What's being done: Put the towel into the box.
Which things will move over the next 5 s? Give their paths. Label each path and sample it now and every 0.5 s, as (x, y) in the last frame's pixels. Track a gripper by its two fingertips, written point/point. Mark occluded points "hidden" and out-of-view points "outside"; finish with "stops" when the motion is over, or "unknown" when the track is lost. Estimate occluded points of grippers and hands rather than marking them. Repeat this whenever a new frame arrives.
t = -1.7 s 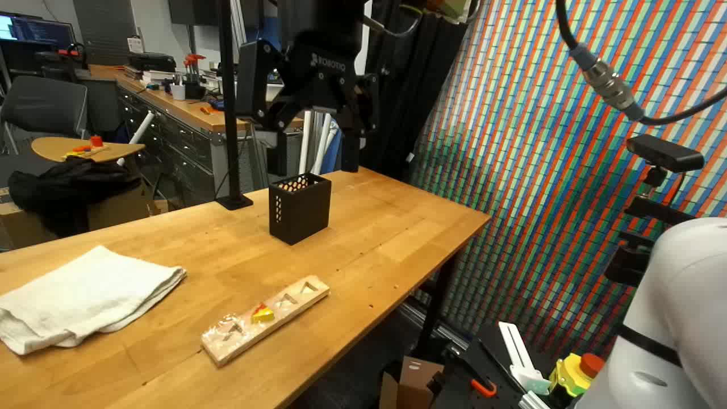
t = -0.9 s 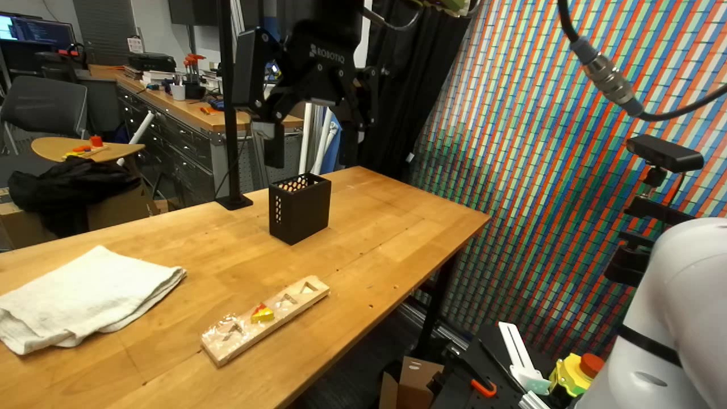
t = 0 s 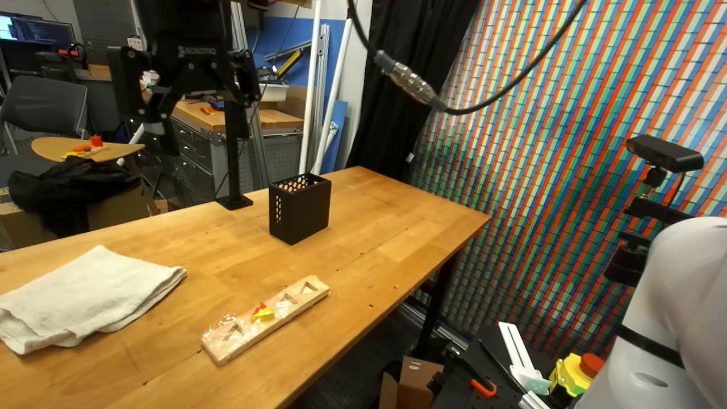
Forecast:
white towel: (85, 297) (85, 297) (85, 297) (85, 297) (85, 297) (79, 300) (63, 305) (54, 309) (72, 280) (115, 224) (181, 169)
gripper: (242, 136)/(179, 152) (163, 136)/(105, 158) (116, 162)/(65, 188) (111, 198)/(73, 227) (124, 248)/(100, 278) (122, 270)/(98, 300) (94, 280)/(80, 295) (79, 290)/(74, 295) (87, 262)/(82, 267) (128, 195)/(123, 198) (198, 142)/(194, 144)

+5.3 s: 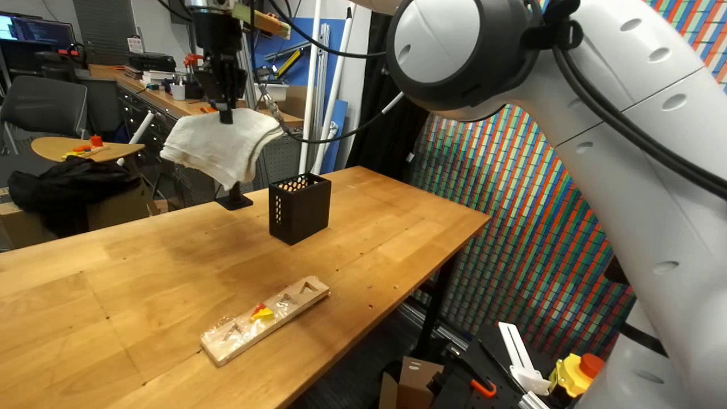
white towel: (222, 143) (258, 149) (283, 158) (292, 173) (292, 181) (290, 184) (289, 188) (288, 192) (293, 191) (293, 198) (293, 198)
black perforated box: (300, 208) (300, 208) (300, 208) (300, 208) (301, 212) (301, 219) (299, 223) stops
gripper: (233, 122)/(230, 123) (270, 123)/(267, 124) (294, 141)/(292, 142) (298, 163)/(296, 164) (303, 186)/(300, 187) (305, 198)/(302, 199) (299, 214)/(296, 215) (298, 216)/(296, 217) (301, 182)/(298, 183) (297, 156)/(287, 159) (291, 148)/(286, 151)

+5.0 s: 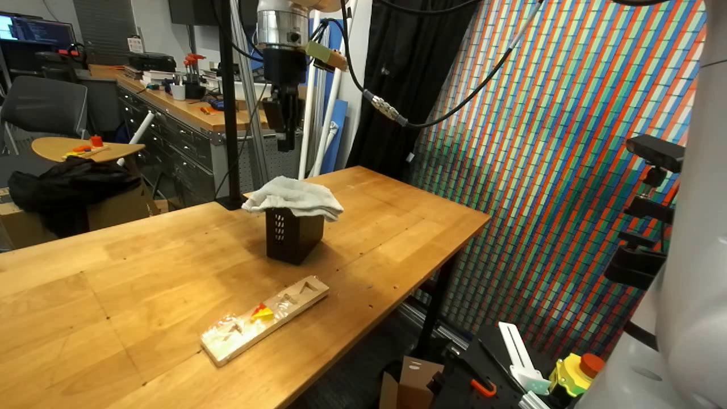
gripper: (291, 148)/(286, 151) (289, 153)/(288, 153) (286, 174)/(286, 174) (286, 191)/(286, 191) (299, 193)/(298, 194) (298, 203)/(297, 203) (297, 214)/(297, 215) (296, 218)/(295, 219) (295, 199)/(294, 199) (299, 168)/(299, 168) (311, 171)/(310, 171)

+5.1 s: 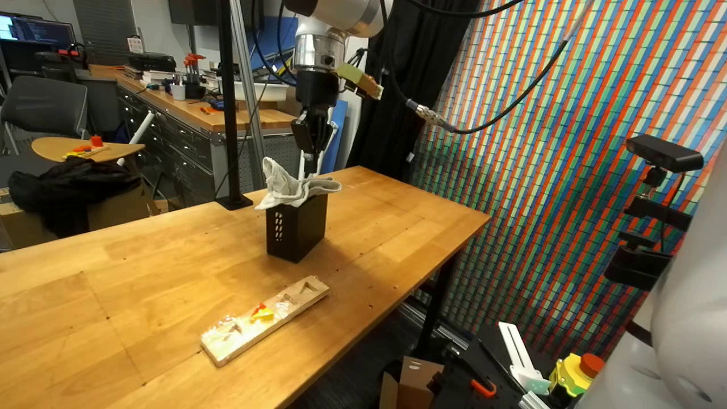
white towel: (294, 191) (294, 191) (293, 191) (292, 191) (292, 192) (291, 196) (289, 199) (289, 203) (289, 210) (288, 217) (286, 216)
gripper: (312, 172)/(312, 172) (318, 187)/(318, 187) (323, 194)/(322, 194) (320, 186)/(319, 186) (308, 178)/(308, 178) (297, 185)/(296, 185) (291, 197)/(290, 197) (293, 206)/(293, 206) (291, 218)/(290, 219) (287, 230)/(286, 230) (281, 210)/(280, 210)

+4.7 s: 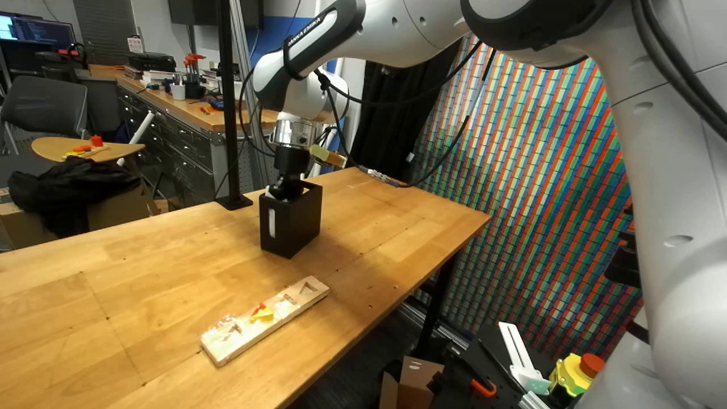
gripper: (285, 225)/(285, 226) (279, 192)/(278, 193) (272, 173)/(271, 173) (259, 178)/(259, 178) (260, 192)/(260, 192) (267, 191)/(266, 191) (271, 193)/(270, 193) (275, 195)/(275, 196) (275, 201)/(275, 201) (277, 202)/(276, 202) (282, 201)/(282, 201)

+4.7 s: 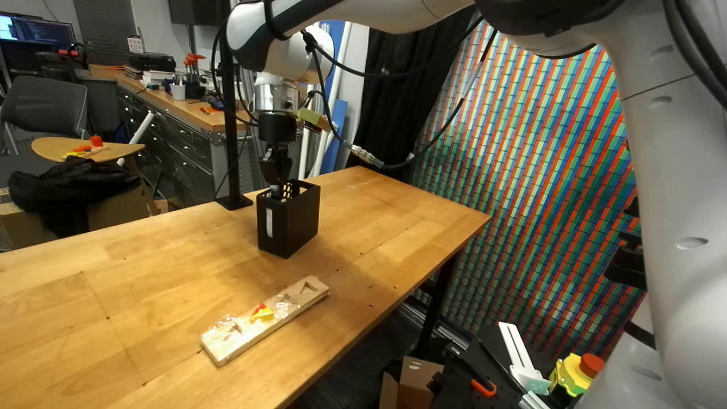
gripper: (280, 201)/(279, 201) (281, 203)/(281, 203) (281, 213)/(280, 213) (286, 215)/(285, 215) (286, 216)/(286, 216) (290, 219)/(289, 219) (292, 224)/(292, 224) (292, 224)/(292, 224) (298, 195)/(297, 195) (305, 159)/(304, 159) (314, 143)/(311, 144)

